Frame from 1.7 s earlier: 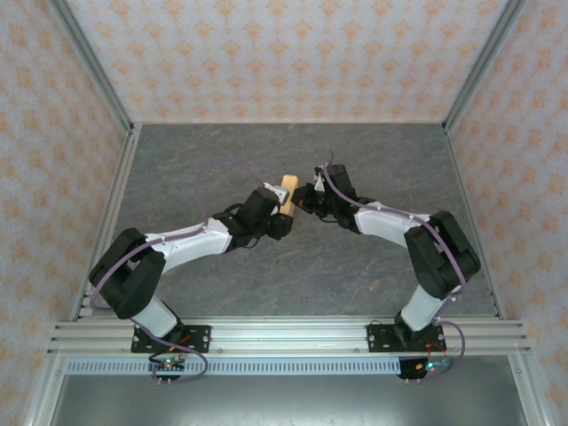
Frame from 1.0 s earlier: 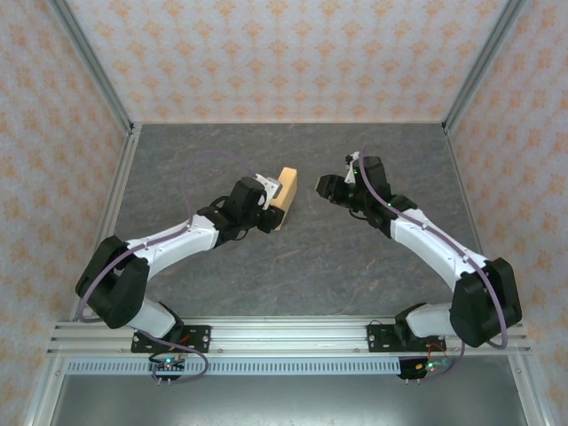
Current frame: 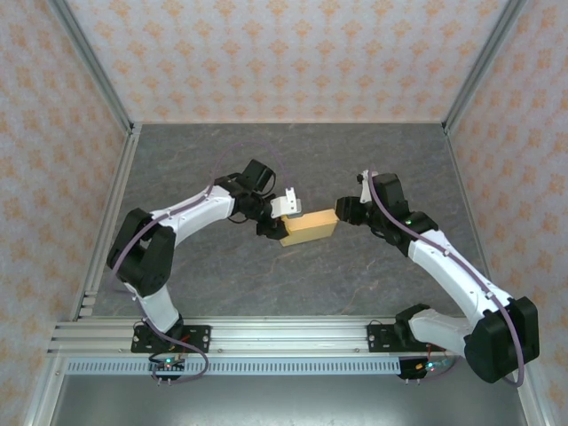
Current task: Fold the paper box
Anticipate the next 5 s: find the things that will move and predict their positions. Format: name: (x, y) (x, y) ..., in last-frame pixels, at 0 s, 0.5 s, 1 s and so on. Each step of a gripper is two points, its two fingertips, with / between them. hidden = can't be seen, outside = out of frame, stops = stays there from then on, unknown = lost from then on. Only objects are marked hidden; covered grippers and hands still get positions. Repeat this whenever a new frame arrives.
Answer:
tan cardboard box: (307, 228) (309, 230) (311, 232) (310, 231) (307, 228) (298, 223) stops
robot's left gripper: (289, 223)/(290, 233) (290, 222)/(290, 237) (290, 220)/(291, 237) (292, 222)/(293, 235) (288, 221)/(289, 232) (277, 216)/(278, 227) stops
robot's right gripper: (340, 205)/(353, 205) (339, 206)/(352, 207) (339, 207)/(352, 207) (339, 209)/(352, 209) (337, 219)/(350, 217) (322, 222)/(334, 216) (323, 223)/(335, 216) (329, 212)/(340, 206) (326, 217)/(335, 210) (324, 216)/(330, 212) (325, 211)/(327, 210)

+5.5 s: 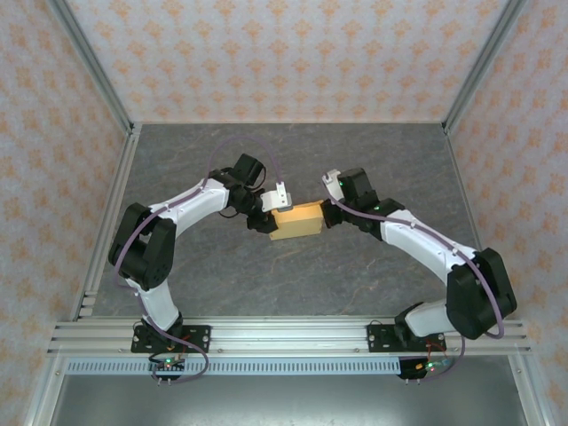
robot's left gripper: (276, 217)/(278, 227) (277, 216)/(279, 226) (278, 215)/(280, 226) (278, 215)/(280, 225) (278, 214)/(280, 225) (278, 214)/(280, 225) (278, 214)/(280, 224) (278, 212)/(280, 225) (275, 209)/(280, 227) (265, 201)/(275, 218) (265, 211)/(275, 221)

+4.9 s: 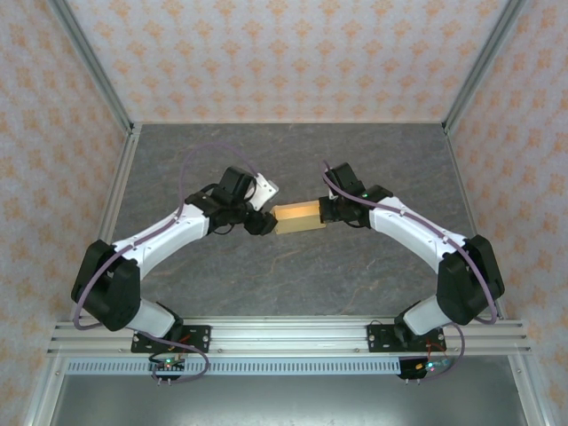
robot's left gripper: (261, 210)/(274, 221) (270, 210)/(274, 214) (272, 209)/(272, 210) (274, 208)/(274, 208) (275, 210)/(275, 210) (276, 211)/(276, 211) (278, 210)/(278, 210) (279, 207)/(279, 207) (279, 204)/(279, 204) stops

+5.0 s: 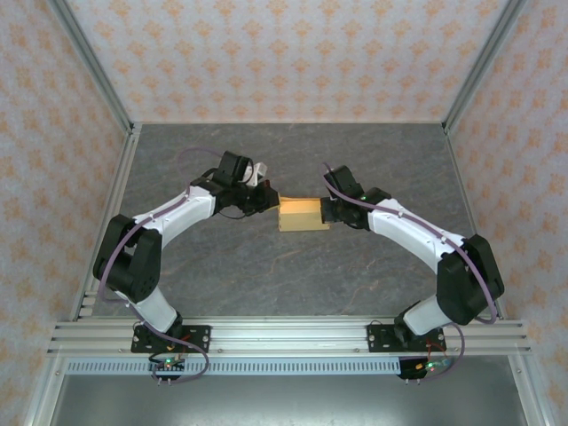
robot's left gripper: (280, 203)/(280, 203) (281, 200)/(281, 200) (280, 201)/(280, 201) (275, 203)/(276, 202) (270, 206)/(275, 205) (271, 207)/(275, 207) (267, 209)/(276, 209) (272, 208)/(275, 208) stops

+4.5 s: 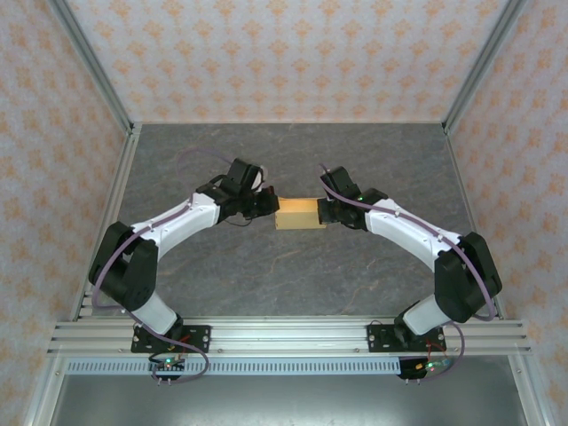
robot's left gripper: (277, 206)/(277, 206) (273, 205)/(273, 205) (273, 204)/(273, 204) (273, 205)/(273, 205) (262, 207)/(262, 207) (256, 202)/(268, 197) (266, 202)/(279, 195) (273, 207)/(281, 202) stops

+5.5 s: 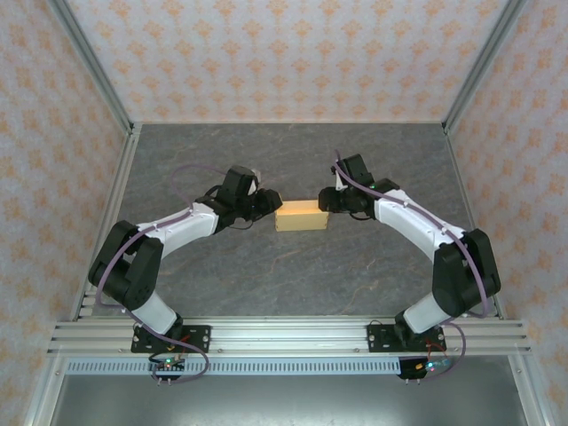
tan cardboard box: (302, 216) (302, 215) (302, 215) (302, 214) (306, 218) (308, 225) (308, 228) (308, 229) (304, 218) (300, 196) (300, 196)
robot's left gripper: (273, 207)/(280, 203) (274, 207)/(279, 205) (275, 207)/(277, 205) (275, 206)/(277, 205) (280, 211)/(284, 209) (282, 227)/(288, 225) (279, 240)/(287, 239) (273, 228)/(285, 225) (279, 215)/(290, 211) (273, 194)/(286, 189) (235, 177)/(259, 174)
robot's right gripper: (324, 202)/(337, 202) (323, 205)/(332, 205) (325, 202)/(328, 203) (326, 200)/(327, 201) (331, 207)/(333, 208) (333, 223)/(336, 224) (329, 240)/(335, 241) (328, 223)/(339, 226) (321, 217)/(330, 220) (318, 192)/(330, 196) (352, 176)/(381, 179)

